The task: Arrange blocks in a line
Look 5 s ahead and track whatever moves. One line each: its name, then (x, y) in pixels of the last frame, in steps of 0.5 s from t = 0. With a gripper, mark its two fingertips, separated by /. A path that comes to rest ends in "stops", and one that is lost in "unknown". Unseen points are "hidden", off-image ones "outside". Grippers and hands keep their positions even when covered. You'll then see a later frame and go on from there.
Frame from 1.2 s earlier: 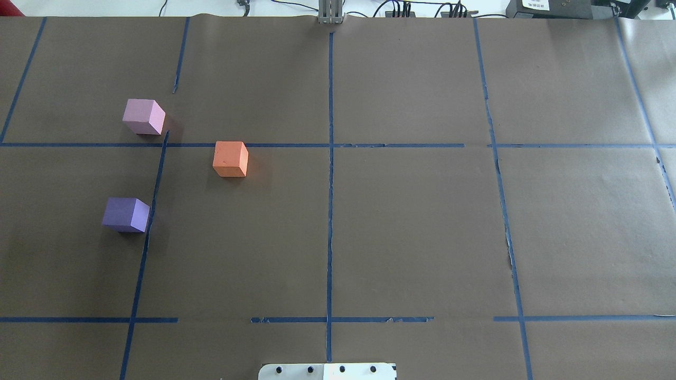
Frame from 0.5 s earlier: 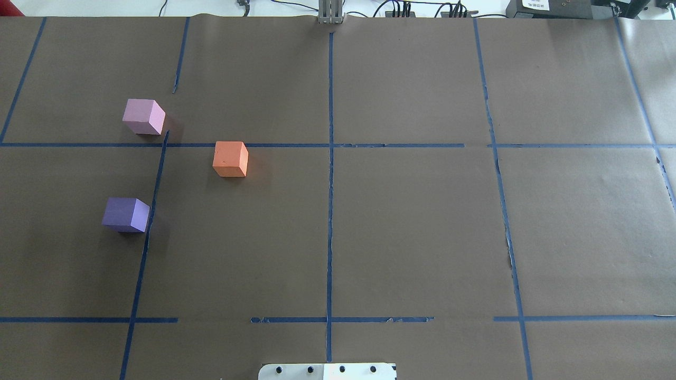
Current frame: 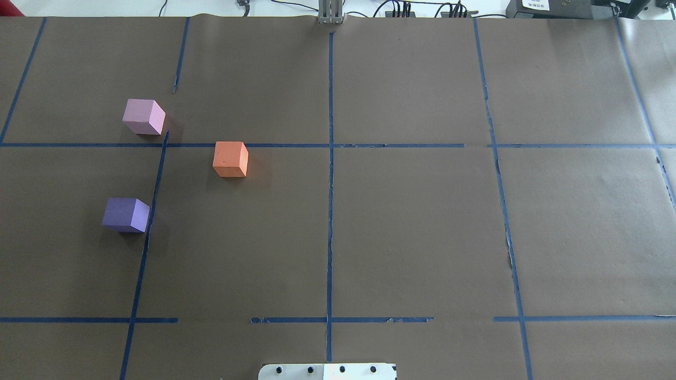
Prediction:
orange block: (230, 159) (230, 159) (230, 159) (230, 159) (229, 159) (228, 159) (182, 157) (137, 154) (130, 154) (137, 157) (140, 158)
robot's left gripper: outside (35, 96)/(74, 97) (157, 116)/(196, 117) (200, 135)/(237, 136) (212, 154)/(248, 153) (213, 161)/(247, 160) (180, 159)/(201, 158) (117, 155)/(139, 156) (125, 153)/(147, 152) (118, 153)/(153, 153) (68, 128)/(107, 131)

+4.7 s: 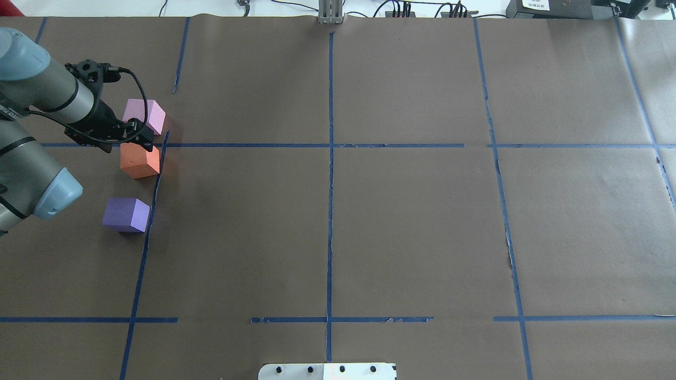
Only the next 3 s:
robot's left gripper: (111, 149)/(149, 148) (14, 111)/(54, 118) outside outside outside stops

